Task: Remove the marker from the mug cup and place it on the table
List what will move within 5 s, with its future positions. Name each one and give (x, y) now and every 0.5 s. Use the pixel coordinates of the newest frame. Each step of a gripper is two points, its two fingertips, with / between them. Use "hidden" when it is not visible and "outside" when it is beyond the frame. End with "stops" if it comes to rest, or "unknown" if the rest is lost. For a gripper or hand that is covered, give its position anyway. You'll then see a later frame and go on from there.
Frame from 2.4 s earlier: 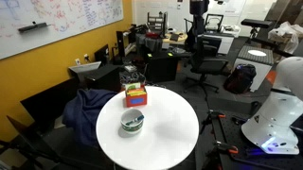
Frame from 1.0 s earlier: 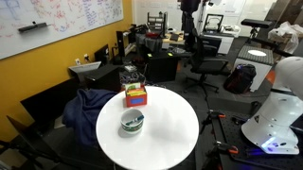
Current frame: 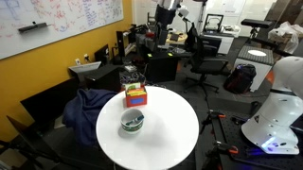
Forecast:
gripper: (154, 42)/(157, 51) (144, 50)/(147, 58) (134, 61)/(138, 71) (128, 73)/(132, 83) (127, 78)/(131, 88) (129, 81)/(133, 91) (131, 87)/(134, 97) (131, 97)/(132, 107) (129, 102)/(127, 112) (127, 104)/(123, 114) (127, 104)/(123, 115)

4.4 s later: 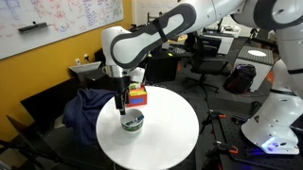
gripper: (127, 104)/(123, 114) (127, 104)/(123, 114) (128, 104)/(124, 115) (129, 107)/(125, 117) (131, 110)/(127, 121) (133, 112)/(128, 122) (134, 112)/(129, 121) (137, 113)/(132, 122) (139, 113)/(134, 122) (140, 114)/(135, 122) (139, 118)/(137, 121)

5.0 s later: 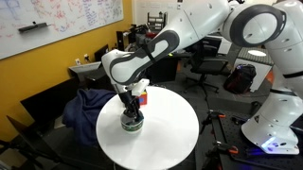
green marker: (135, 120) (134, 120) (134, 118) (135, 116) (136, 115) (139, 114) (141, 113) (143, 113) (145, 112) (149, 112) (153, 112)
gripper: (139, 118)/(137, 121) (138, 117)/(137, 119) (137, 116)/(136, 118) (139, 114)/(138, 116) (140, 114)/(139, 116) (143, 113)/(141, 115) (145, 112)/(144, 114) (148, 112)/(146, 114) (150, 111)/(148, 113) (153, 111)/(151, 113) (158, 113)/(156, 115)

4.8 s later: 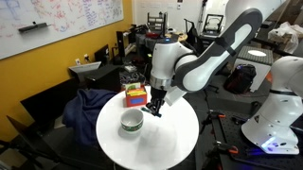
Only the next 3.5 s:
green marker: (151, 112) (154, 111) (157, 110) (160, 111) (160, 117) stops
gripper: (156, 112)/(154, 114) (160, 113)/(158, 115) (163, 110)/(160, 111) (164, 107)/(159, 109) (167, 104)/(155, 107) (168, 103)/(154, 107) (166, 102)/(155, 108) (167, 100)/(158, 107)

